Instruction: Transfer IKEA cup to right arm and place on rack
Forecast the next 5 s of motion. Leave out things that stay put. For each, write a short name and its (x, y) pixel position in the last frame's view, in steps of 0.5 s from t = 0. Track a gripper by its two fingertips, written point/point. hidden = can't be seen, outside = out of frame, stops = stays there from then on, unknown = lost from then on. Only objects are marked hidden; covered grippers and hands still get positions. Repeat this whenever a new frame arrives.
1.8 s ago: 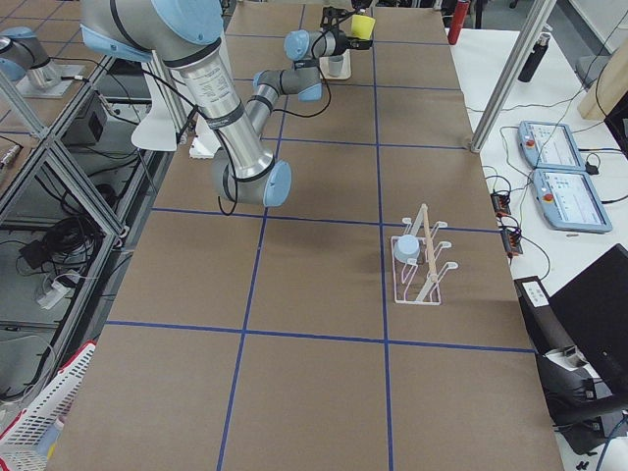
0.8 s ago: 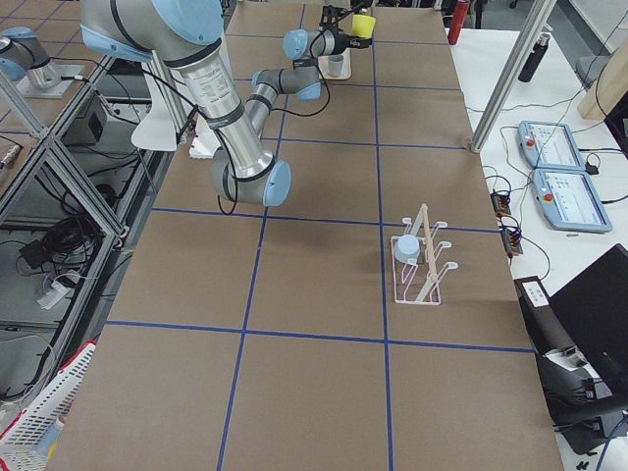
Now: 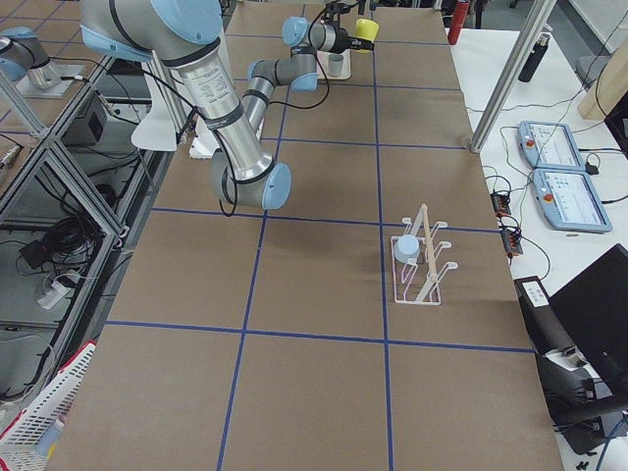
yellow cup: (365, 34) (383, 63) (402, 91) (421, 121) (441, 151) (458, 183) (466, 218) (463, 226) (458, 232) (453, 237) (453, 239)
robot's left gripper: (362, 16)/(372, 11) (374, 21)/(379, 20) (378, 13)/(376, 17) (376, 8)/(372, 13) stops
robot's right gripper: (359, 47)/(373, 48) (374, 66)/(388, 64) (393, 103)/(409, 96) (415, 133)/(433, 121) (441, 160)/(458, 144) (462, 192)/(477, 177) (471, 224)/(485, 210) (466, 236)/(480, 222) (460, 240)/(474, 227) (457, 243)/(470, 230) (457, 248)/(470, 235)

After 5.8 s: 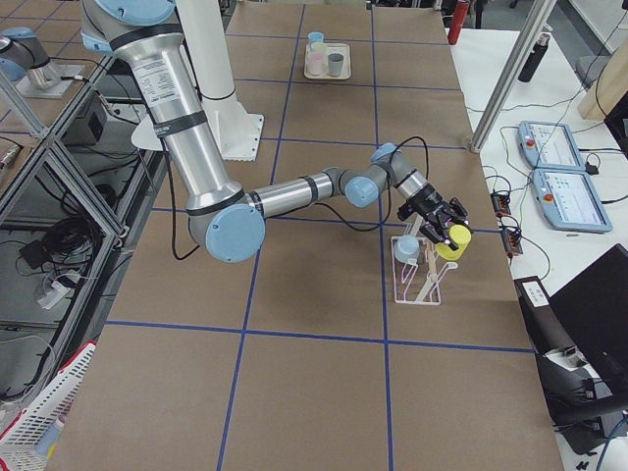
robot's left gripper: (373, 5)/(369, 10) (373, 5)/(369, 10) (373, 5)/(369, 10) (374, 4)/(369, 9) (376, 1)/(371, 8) (369, 16)/(364, 23) (359, 35)/(355, 43) (350, 41)/(346, 49) (344, 46)/(341, 55) (340, 47)/(337, 55) (338, 52)/(336, 57)
robot's right gripper: (457, 249)/(470, 235) (453, 248)/(470, 229) (454, 235)/(472, 214) (442, 217)/(464, 195) (415, 193)/(442, 179) (397, 159)/(421, 163) (382, 140)/(401, 152) (365, 117)/(381, 131) (362, 115)/(378, 129) stops

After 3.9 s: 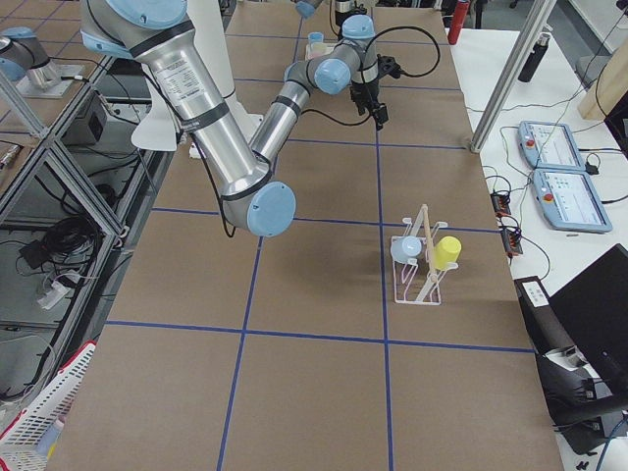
grey cup: hidden hidden hidden hidden hidden hidden hidden (365, 45) (368, 41) (371, 37) (374, 32)
robot's left gripper: (346, 45)/(342, 54) (341, 46)/(337, 55) (338, 51)/(336, 57) (338, 53)/(336, 57) (337, 56)/(337, 56) (344, 48)/(344, 48) (357, 43)/(357, 43) (360, 39)/(360, 39) (365, 31)/(365, 31) (367, 27)/(367, 27) (369, 26)/(369, 26)
robot's right gripper: (362, 115)/(379, 129) (361, 116)/(377, 130) (360, 117)/(376, 130) (359, 118)/(376, 131) (360, 117)/(376, 130) (361, 117)/(378, 128) (362, 112)/(379, 122) (365, 95)/(383, 102) (366, 83)/(385, 89) (364, 73)/(382, 79) (358, 64)/(375, 70)

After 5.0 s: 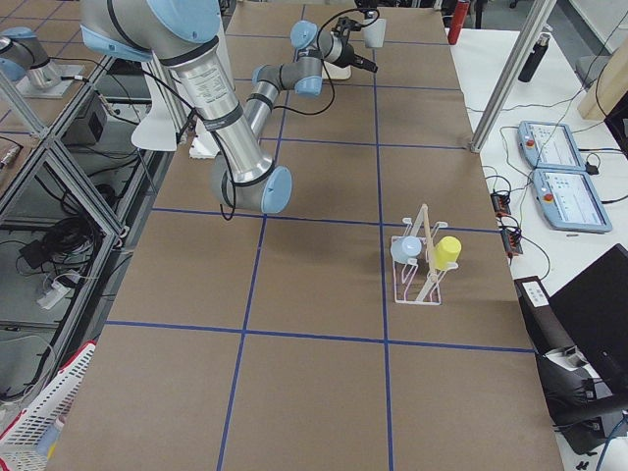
grey cup: (374, 32) (371, 29) (369, 26) (368, 26) (367, 28) (367, 29) (364, 32) (361, 35) (359, 37) stops
robot's left gripper: (369, 26)/(369, 26) (367, 26)/(367, 26) (363, 21)/(363, 21) (364, 19)/(364, 19) (363, 21)/(363, 21) (362, 23)/(362, 23) (359, 27)/(359, 27) (357, 29)/(357, 29) stops
robot's right gripper: (358, 64)/(376, 70) (353, 55)/(370, 59) (351, 53)/(369, 56) (351, 52)/(369, 56) stops

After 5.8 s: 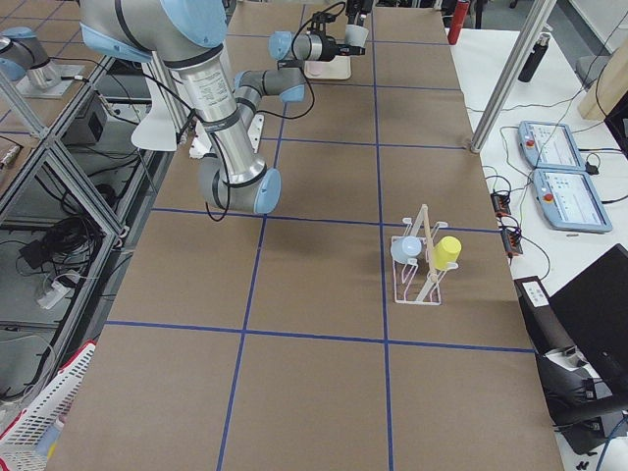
grey cup: (355, 38) (362, 44) (369, 50) (380, 62) (392, 74) (401, 90) (410, 117) (427, 137) (439, 154) (452, 170) (457, 187)
robot's left gripper: (350, 31)/(358, 29) (355, 17)/(366, 12) (367, 7)/(375, 1) (374, 12)/(379, 9) (377, 8)/(377, 10) outside/(377, 2) outside/(371, 2) outside/(367, 2) outside/(364, 2) outside/(360, 1) outside/(357, 1)
robot's right gripper: (352, 51)/(364, 51) (352, 51)/(364, 52) (363, 62)/(374, 64) (375, 75)/(386, 77) (383, 89)/(396, 89) (391, 105)/(406, 103) (405, 133)/(422, 125) (424, 152)/(443, 139) (445, 168)/(462, 153) (455, 182)/(471, 167) (462, 201)/(477, 188)

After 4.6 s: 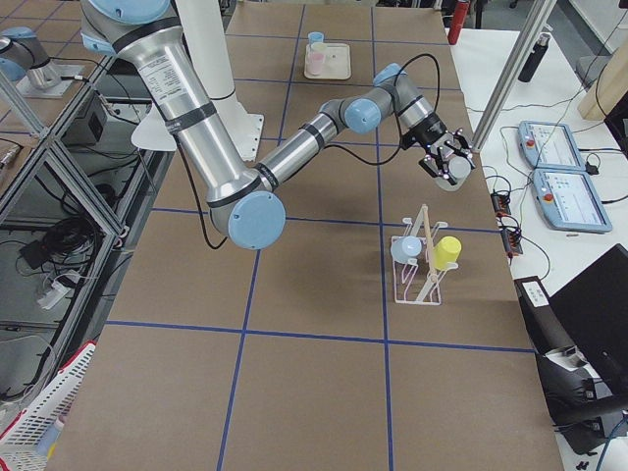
grey cup: (453, 173) (458, 189) (462, 205) (457, 212) (453, 218) (452, 217) (445, 225) (442, 230) stops
robot's left gripper: outside/(359, 1) outside/(357, 1) outside/(357, 2) outside/(358, 2) outside/(358, 2) outside/(358, 2) outside/(358, 3) outside/(359, 2) outside/(359, 2) outside/(362, 4) (360, 7)/(354, 16)
robot's right gripper: (456, 183)/(472, 169) (463, 204)/(478, 191) (466, 215)/(480, 201) (462, 222)/(475, 209) (458, 226)/(471, 214) (456, 225)/(470, 213) (454, 224)/(468, 211) (449, 224)/(468, 206) (450, 211)/(470, 191) (435, 196)/(462, 178) (411, 162)/(438, 160)

